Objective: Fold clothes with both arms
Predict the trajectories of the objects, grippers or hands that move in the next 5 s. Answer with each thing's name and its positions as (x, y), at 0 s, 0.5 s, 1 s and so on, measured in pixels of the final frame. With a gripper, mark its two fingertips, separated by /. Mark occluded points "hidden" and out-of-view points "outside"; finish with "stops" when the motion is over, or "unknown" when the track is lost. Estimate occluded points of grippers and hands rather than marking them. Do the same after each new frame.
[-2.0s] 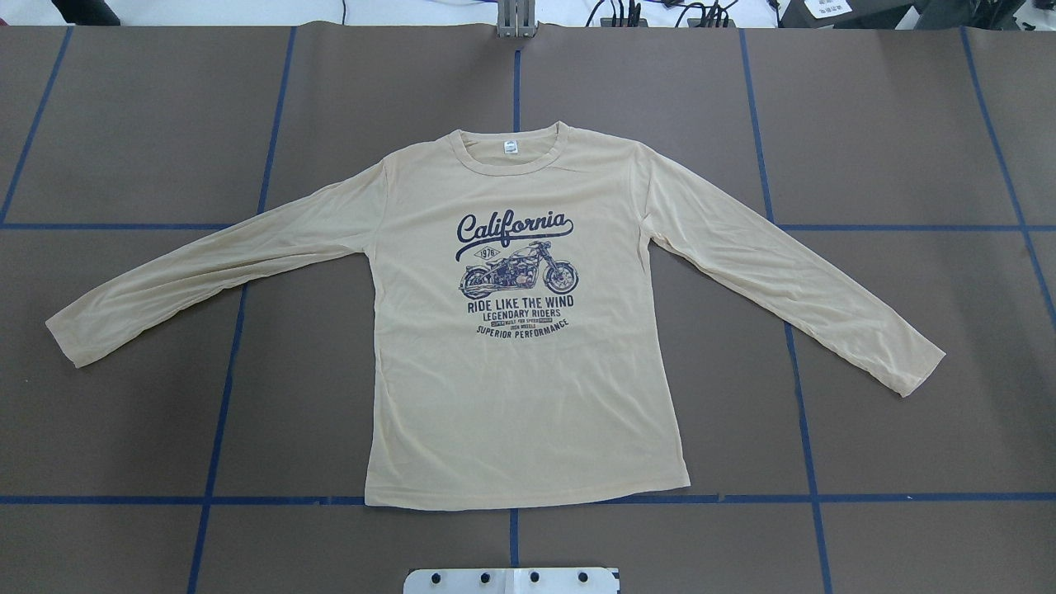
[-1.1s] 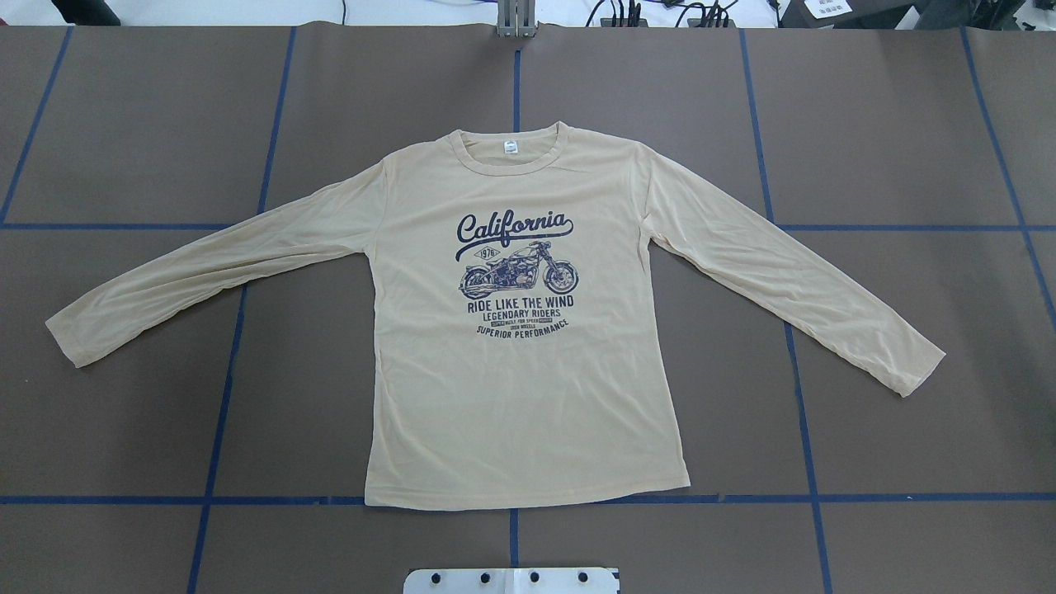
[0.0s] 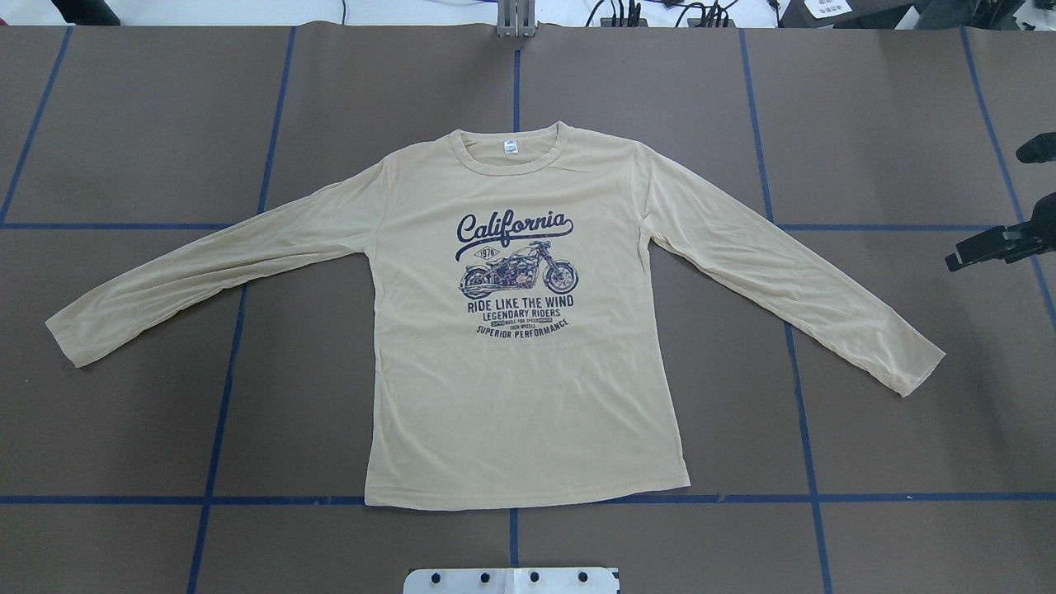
cream long-sleeve shirt: (512, 310) (512, 310) (512, 310) (512, 310) (512, 310) (512, 310) (512, 310) (510, 310) (502, 310) (493, 310) (487, 310)
robot's right gripper: (951, 264)/(1004, 256) (912, 301)/(963, 295) (901, 337)/(955, 326) (901, 358)/(953, 347) (899, 366)/(945, 356) (901, 365)/(931, 358) (911, 355)/(913, 354) (877, 318)/(878, 318) (775, 239)/(777, 239) (643, 146)/(644, 146) (469, 87)/(471, 87)

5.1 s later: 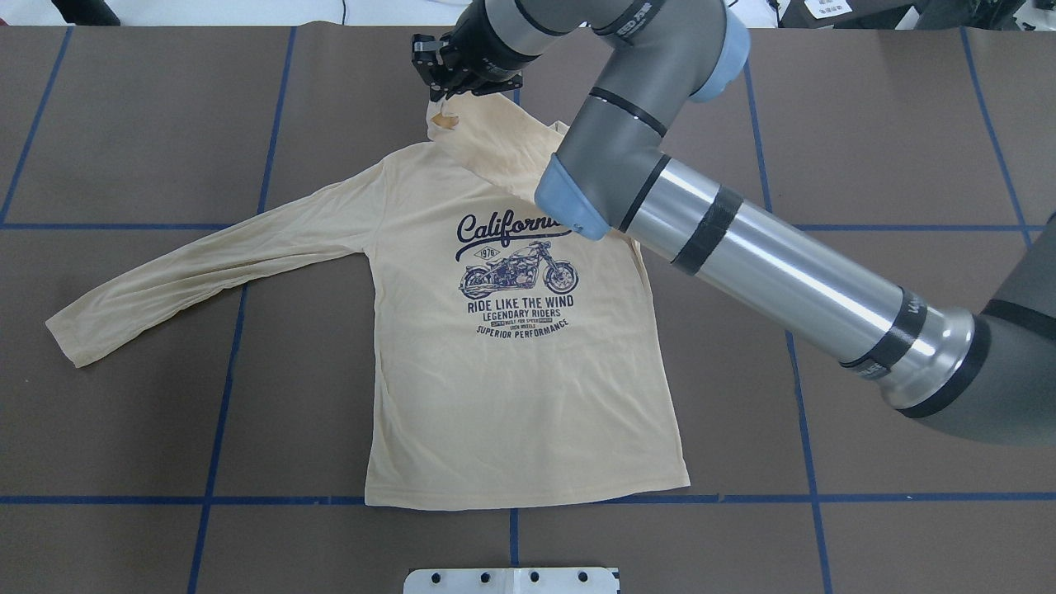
robot's left gripper: outside outside outside outside outside outside/(10, 215) (29, 292)/(87, 290) (31, 320)/(90, 316) (32, 333)/(89, 330) (37, 333)/(85, 330) (54, 334)/(81, 332)
robot's right gripper: (436, 97)/(438, 97) (408, 140)/(410, 140) (393, 147)/(396, 147) (355, 144)/(408, 150) (382, 150)/(447, 160) (496, 177)/(562, 185) (635, 220)/(705, 215) (701, 231)/(771, 223) stops

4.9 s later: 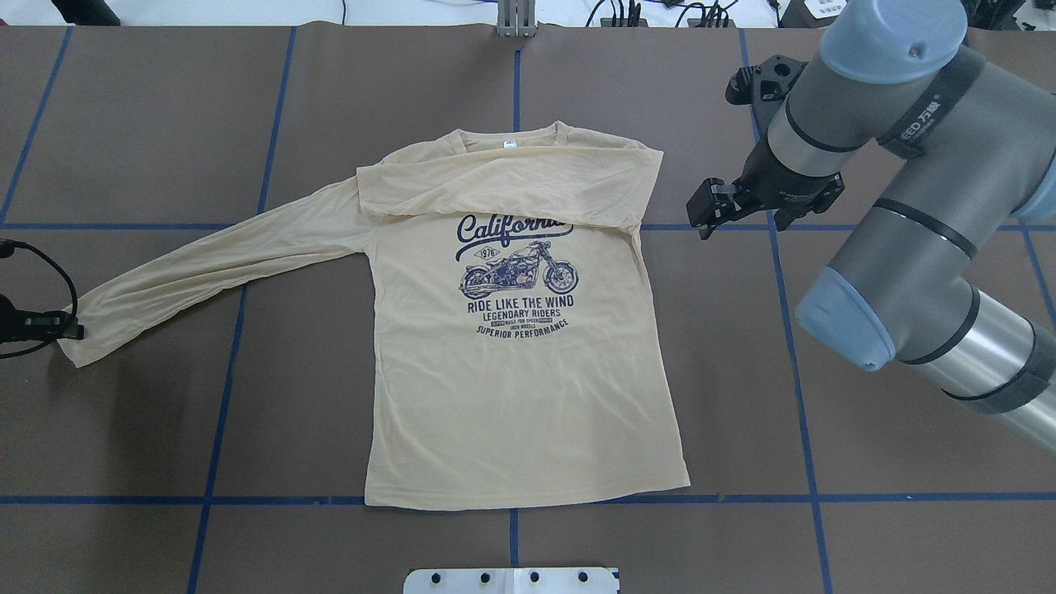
cream long-sleeve shirt: (485, 315) (485, 315) (486, 315) (490, 315) (499, 314) (510, 315) stops
robot's left gripper: (50, 334)/(82, 332) (66, 332)/(77, 332) (81, 328)/(82, 328) (114, 300)/(115, 300) (202, 200)/(202, 200) (343, 129)/(344, 129) (523, 138)/(524, 137) (565, 193)/(566, 193) (605, 238)/(606, 237) (612, 243)/(655, 217) (572, 242)/(625, 212)
robot's right gripper: (704, 233)/(774, 225) (705, 233)/(774, 225) (707, 233)/(777, 225) (738, 240)/(807, 231) (789, 248)/(858, 235) (821, 263)/(890, 248) (825, 264)/(895, 250) (825, 263)/(894, 250) (822, 262)/(891, 249) (817, 260)/(886, 247) (779, 262)/(845, 252)

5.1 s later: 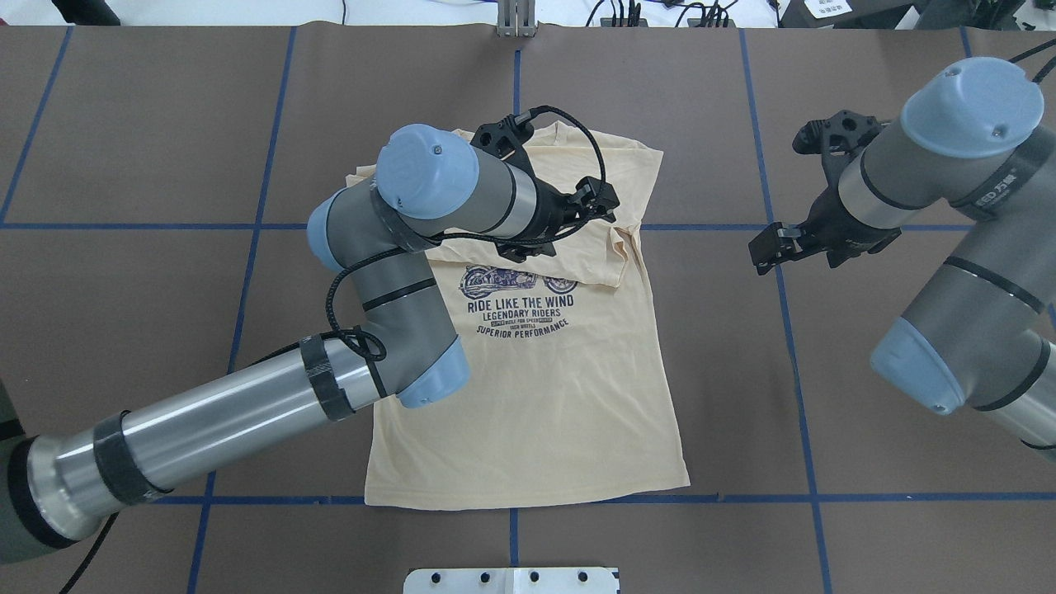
robot's left gripper: (554, 247)/(609, 217) (458, 277)/(521, 252) (387, 301)/(449, 282) (368, 307)/(430, 291) (368, 308)/(430, 292) (368, 308)/(430, 292) (368, 308)/(430, 291) (369, 308)/(431, 291) (371, 308)/(433, 292) (366, 309)/(428, 292) (335, 352)/(397, 337)
robot's right gripper: (761, 270)/(826, 263) (698, 335)/(762, 335) (641, 417)/(705, 423) (635, 449)/(699, 455) (647, 455)/(710, 461) (648, 468)/(710, 473) (648, 478)/(703, 483) (656, 484)/(692, 487) (667, 481)/(680, 483) (673, 474)/(674, 474) (668, 467)/(669, 467)

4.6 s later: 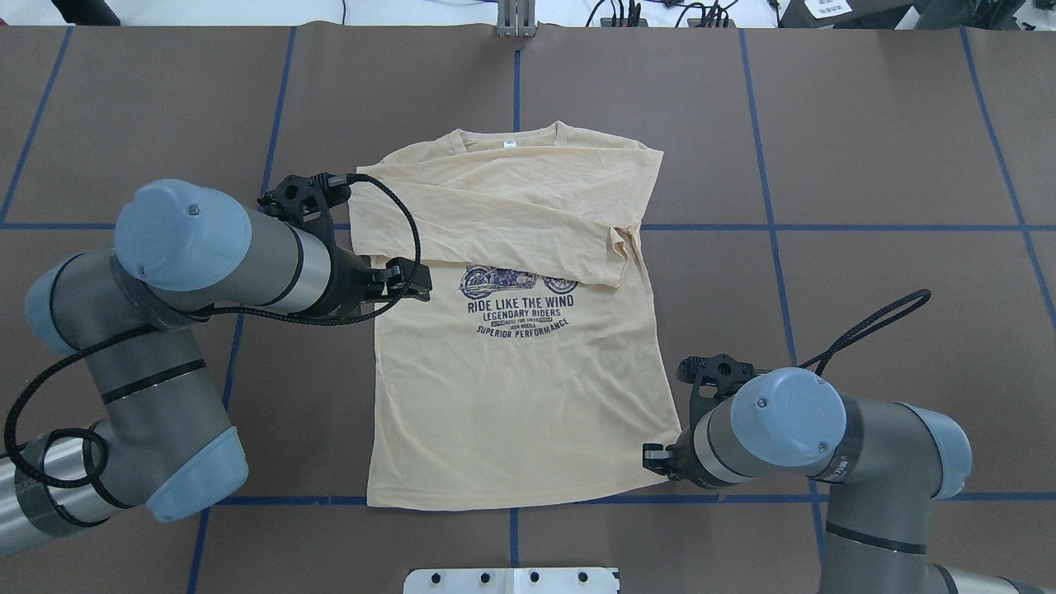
robot's left gripper: (362, 311)/(424, 294) (333, 365)/(395, 350) (348, 475)/(412, 457) (358, 516)/(416, 501) (353, 502)/(409, 486) (351, 497)/(406, 480) (353, 499)/(408, 483) (364, 498)/(408, 485) (385, 495)/(396, 491) stops
robot's right gripper: (673, 472)/(673, 473) (667, 466)/(668, 466) (662, 460)/(663, 460) (661, 458)/(662, 458) (661, 454)/(662, 454) (663, 451)/(664, 451) (665, 450)/(666, 450) (665, 448)/(666, 448) (666, 448)/(666, 448) (667, 448)/(668, 448) (684, 459)/(685, 459)

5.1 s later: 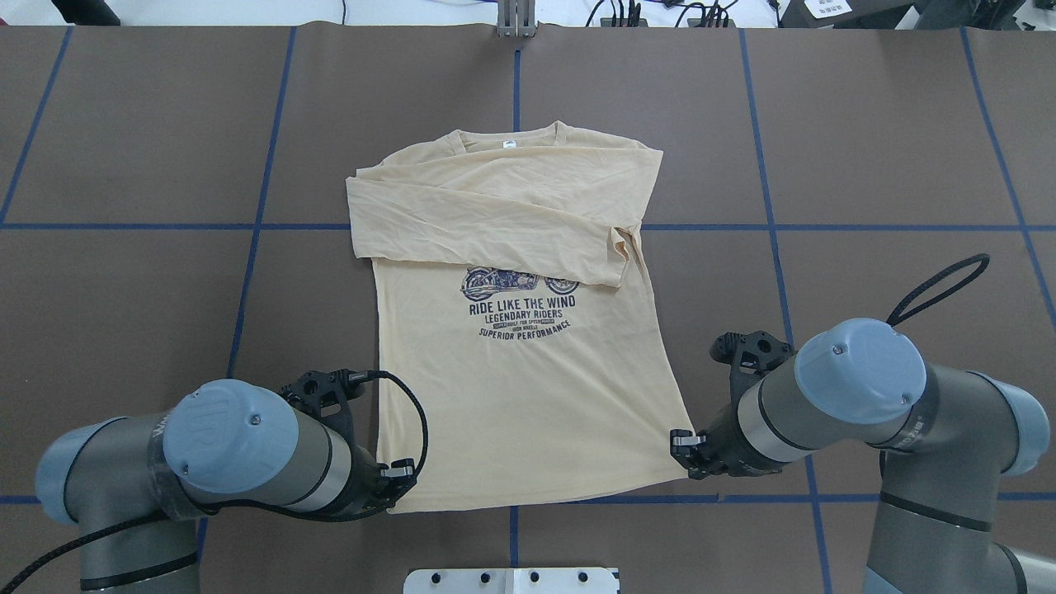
cream long-sleeve shirt: (518, 320) (528, 355) (526, 350) (523, 331) (522, 303) (522, 274) (521, 260) (521, 256) (520, 251) (516, 244) (515, 241)
robot's left gripper: (388, 497)/(390, 497) (395, 540)/(397, 539) (389, 551)/(391, 551) (381, 446)/(383, 446) (384, 319)/(386, 319) (361, 236)/(363, 236) (376, 209)/(378, 209) (388, 202)/(389, 202) (397, 186)/(398, 186) (380, 172)/(382, 172) (377, 169)/(379, 168)
robot's right gripper: (691, 469)/(692, 470) (709, 519)/(710, 519) (713, 521)/(714, 521) (697, 403)/(698, 403) (670, 287)/(671, 287) (676, 194)/(677, 195) (655, 165)/(656, 165) (645, 155)/(646, 155) stops

